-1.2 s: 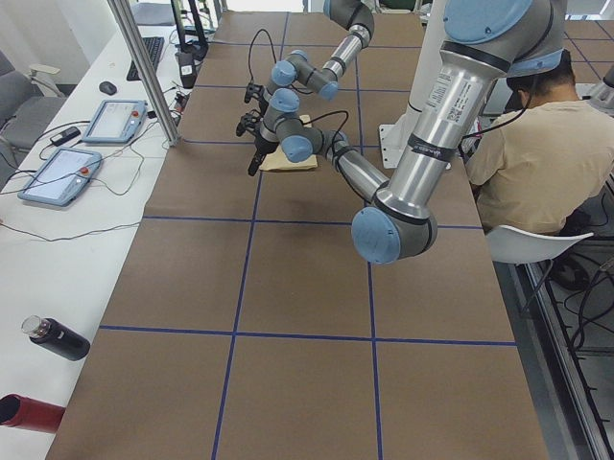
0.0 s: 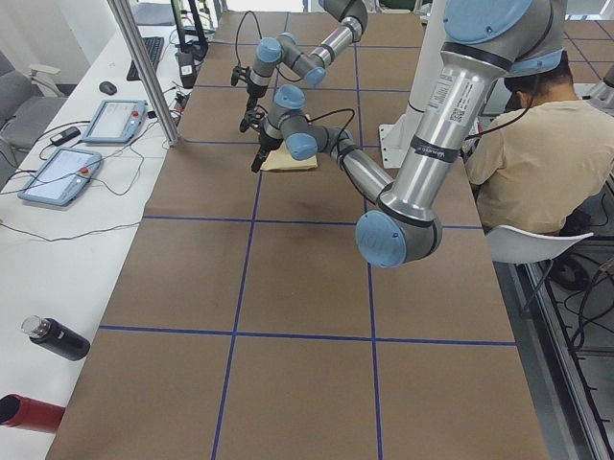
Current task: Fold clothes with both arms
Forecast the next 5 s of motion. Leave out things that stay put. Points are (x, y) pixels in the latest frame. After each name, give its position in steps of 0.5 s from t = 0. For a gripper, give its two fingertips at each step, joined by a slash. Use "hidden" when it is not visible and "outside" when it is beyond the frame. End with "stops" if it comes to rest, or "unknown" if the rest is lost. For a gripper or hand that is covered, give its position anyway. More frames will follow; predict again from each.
robot's left gripper: (262, 176)/(273, 158) (268, 194)/(281, 178) (248, 241)/(271, 224) (257, 330)/(276, 300) (267, 341)/(282, 307) (284, 344)/(292, 308) (295, 343)/(302, 308) (307, 336)/(314, 303) (296, 325)/(304, 292) (296, 326)/(305, 294) (300, 339)/(310, 305)
robot's right gripper: (259, 98)/(262, 85) (282, 57)/(280, 45) (307, 27)/(303, 17) (325, 15)/(324, 7) (328, 8)/(327, 0) (328, 3)/outside stops

